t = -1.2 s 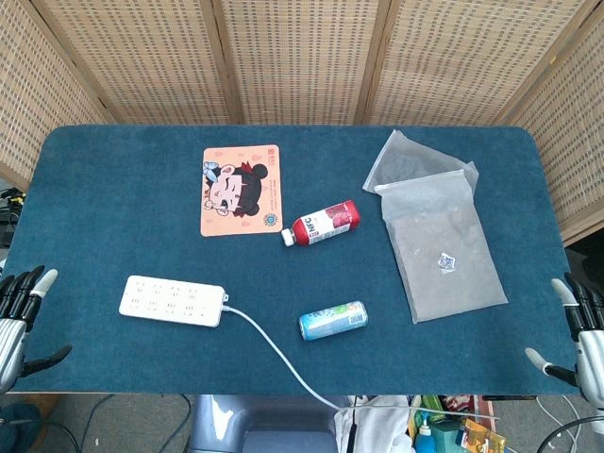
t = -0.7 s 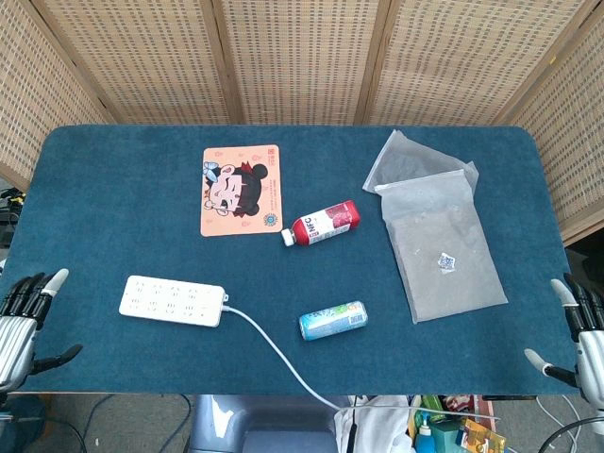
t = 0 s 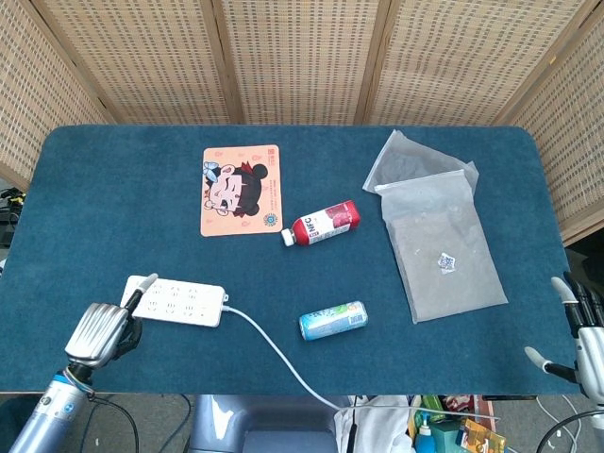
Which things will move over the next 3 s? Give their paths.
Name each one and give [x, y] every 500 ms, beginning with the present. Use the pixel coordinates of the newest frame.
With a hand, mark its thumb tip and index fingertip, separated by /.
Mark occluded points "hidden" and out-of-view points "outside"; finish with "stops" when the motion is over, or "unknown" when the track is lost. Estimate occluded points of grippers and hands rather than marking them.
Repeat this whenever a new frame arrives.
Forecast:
left hand: [137, 323]/[155, 276] [156, 334]/[178, 298] [174, 328]/[195, 299] [181, 326]/[203, 303] [178, 320]/[199, 297] [170, 311]/[192, 286] [72, 308]/[84, 257]

